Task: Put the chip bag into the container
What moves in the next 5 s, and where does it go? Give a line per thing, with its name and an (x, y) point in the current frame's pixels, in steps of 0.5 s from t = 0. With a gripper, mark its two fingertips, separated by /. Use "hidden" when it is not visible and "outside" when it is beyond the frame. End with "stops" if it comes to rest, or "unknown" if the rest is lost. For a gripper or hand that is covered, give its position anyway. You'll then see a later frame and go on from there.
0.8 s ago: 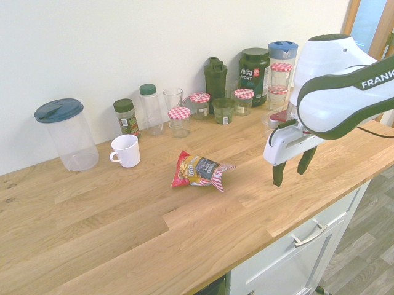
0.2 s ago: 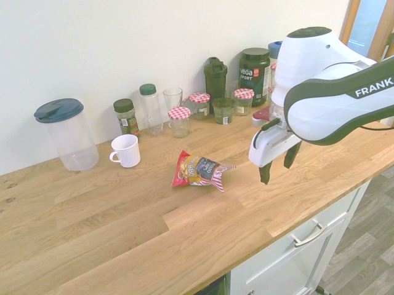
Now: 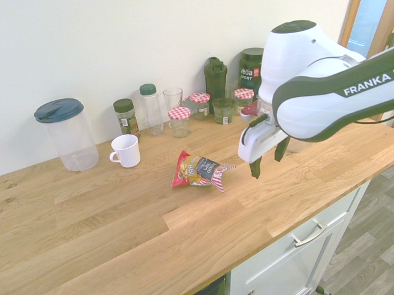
BBQ potato chip bag: (199, 171) (199, 171) (199, 171) (199, 172) (198, 172) (194, 173) (192, 174) (191, 174) (198, 173) (213, 166) (240, 137)
robot gripper: (256, 178)/(278, 161) (238, 173)/(263, 163) (219, 168)/(248, 166) (205, 164)/(233, 170) (207, 163)/(234, 173) (205, 168)/(231, 178) (205, 170)/(230, 179) (210, 171)/(225, 178) (221, 168)/(228, 170) (231, 148)/(234, 149) (249, 110)/(253, 111)

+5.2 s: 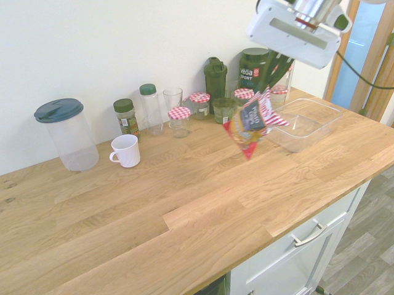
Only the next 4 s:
BBQ potato chip bag: (252, 121) (304, 106) (318, 106) (317, 111) (310, 110) (309, 107) (306, 110) (303, 115) (304, 118)
robot gripper: (259, 93)/(263, 94) (305, 75)/(309, 77) (320, 77)/(324, 79) (318, 83)/(322, 85) (309, 83)/(312, 85) (308, 80)/(311, 82) (306, 85)/(309, 86) (306, 92)/(310, 93) (307, 96)/(315, 97)

